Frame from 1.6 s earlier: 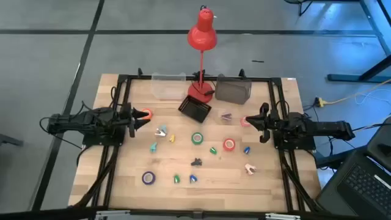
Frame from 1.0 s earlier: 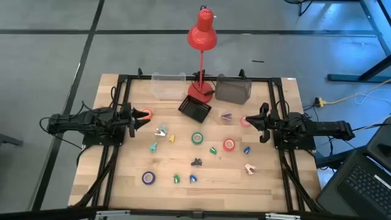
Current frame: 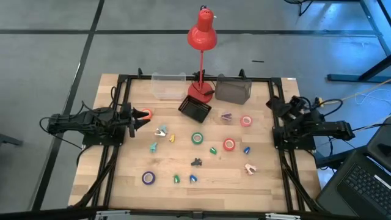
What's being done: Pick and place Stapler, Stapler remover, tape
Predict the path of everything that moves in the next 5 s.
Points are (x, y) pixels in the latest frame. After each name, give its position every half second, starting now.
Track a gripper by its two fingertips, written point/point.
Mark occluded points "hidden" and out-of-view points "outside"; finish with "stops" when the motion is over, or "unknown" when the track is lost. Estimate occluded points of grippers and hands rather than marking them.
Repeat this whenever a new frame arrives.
pink tape roll: (246, 121) (246, 121) (246, 121) (246, 121) hidden hidden (235, 88) hidden hidden hidden (227, 87)
robot's left gripper: (150, 115)/(151, 120) (148, 106)/(150, 111) (143, 98)/(146, 101) stops
robot's right gripper: (274, 98)/(273, 97) (269, 105)/(268, 104) (257, 115)/(260, 113) (251, 117)/(259, 115) (246, 121)/(254, 119) (247, 119)/(249, 118) (242, 93)/(243, 93) (230, 77)/(231, 76) (227, 80)/(228, 79) (227, 83)/(228, 81) (227, 78)/(233, 73)

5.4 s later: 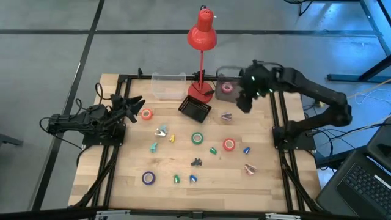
robot's left gripper: (143, 97)/(146, 101) (155, 114)/(157, 120) (159, 120)/(161, 127) (158, 125)/(163, 129) (159, 126)/(164, 129) (161, 129)/(165, 132) (167, 131)/(167, 131) (169, 117)/(169, 117) (164, 80)/(164, 80) (166, 87)/(166, 87) (164, 89)/(165, 90)
robot's right gripper: (236, 102)/(240, 96) (247, 111)/(252, 104) (246, 110)/(252, 104) (245, 109)/(251, 103) stops

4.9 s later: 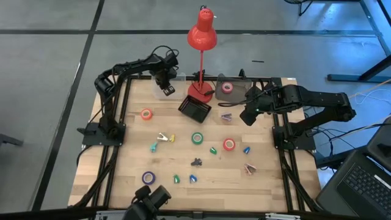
robot's left gripper: (165, 89)/(165, 89) (161, 80)/(164, 84) (154, 84)/(158, 88) (145, 122)/(148, 127) (162, 139)/(165, 144) (173, 134)/(177, 137) (171, 136)/(175, 139) (171, 137)/(175, 140) (182, 131)/(184, 132) (196, 104)/(197, 106) (200, 109)/(201, 111)

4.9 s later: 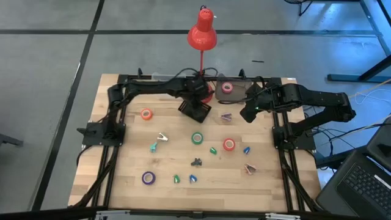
orange tape roll: (146, 114) (146, 114) (146, 114) (146, 114) hidden (146, 114) hidden hidden (181, 98) (202, 109) (203, 107)
robot's left gripper: (200, 108)/(200, 109) (200, 113)/(201, 116) (186, 102)/(190, 110) (152, 111)/(157, 118) (144, 114)/(148, 121) (146, 115)/(149, 122) (147, 119)/(149, 122) (158, 110)/(158, 110) (183, 104)/(183, 105) (203, 114)/(202, 115) (206, 110)/(205, 111)
robot's right gripper: (247, 103)/(252, 97) (247, 103)/(252, 97) (248, 104)/(254, 98) (250, 104)/(256, 98) (249, 104)/(254, 97) (249, 104)/(255, 98) (250, 104)/(256, 98) (251, 103)/(256, 97) (246, 102)/(252, 96) (227, 100)/(232, 94) (213, 103)/(216, 97)

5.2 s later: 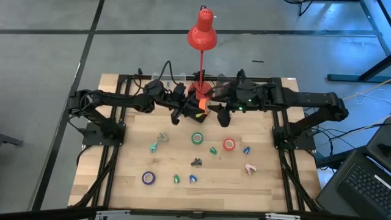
orange tape roll: (203, 106) (203, 106) (216, 99) (239, 88) hidden hidden hidden (238, 90) stops
robot's left gripper: (206, 111)/(205, 112) (206, 111)/(205, 112) (206, 104)/(203, 110) (187, 94)/(190, 101) (185, 87)/(187, 95) (184, 84)/(187, 92) (184, 84)/(187, 92) (184, 84)/(187, 92) (183, 87)/(186, 95) stops
robot's right gripper: (207, 107)/(211, 99) (206, 103)/(206, 102) (221, 95)/(222, 93) (248, 87)/(249, 86) (243, 84)/(244, 83) (240, 85)/(241, 84) (240, 88)/(242, 85) (239, 84)/(243, 80) (241, 117)/(243, 111) (240, 137)/(242, 130) (235, 124)/(236, 117)

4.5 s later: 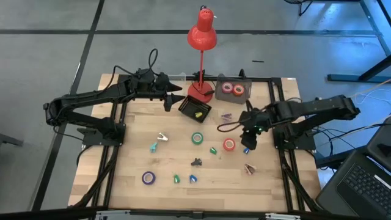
lavender staple remover: (227, 117) hidden hidden hidden hidden (232, 98) (217, 105) (211, 105) (209, 104) (210, 103) hidden
robot's left gripper: (182, 89)/(185, 97) (182, 89)/(185, 97) (182, 89)/(185, 97) (182, 89)/(185, 97) (182, 90)/(185, 97) (197, 98)/(198, 105) (209, 97)/(209, 106) (211, 99)/(211, 108) (211, 105)/(211, 106) (211, 105)/(211, 105) (204, 105)/(204, 105)
robot's right gripper: (240, 137)/(242, 130) (235, 124)/(236, 117) (228, 123)/(229, 117) (227, 121)/(228, 118) (234, 114)/(234, 114) (234, 99)/(234, 99) (220, 106)/(220, 106) (213, 106)/(213, 106) (213, 106)/(213, 106) (213, 107)/(214, 106) (235, 109)/(238, 100)

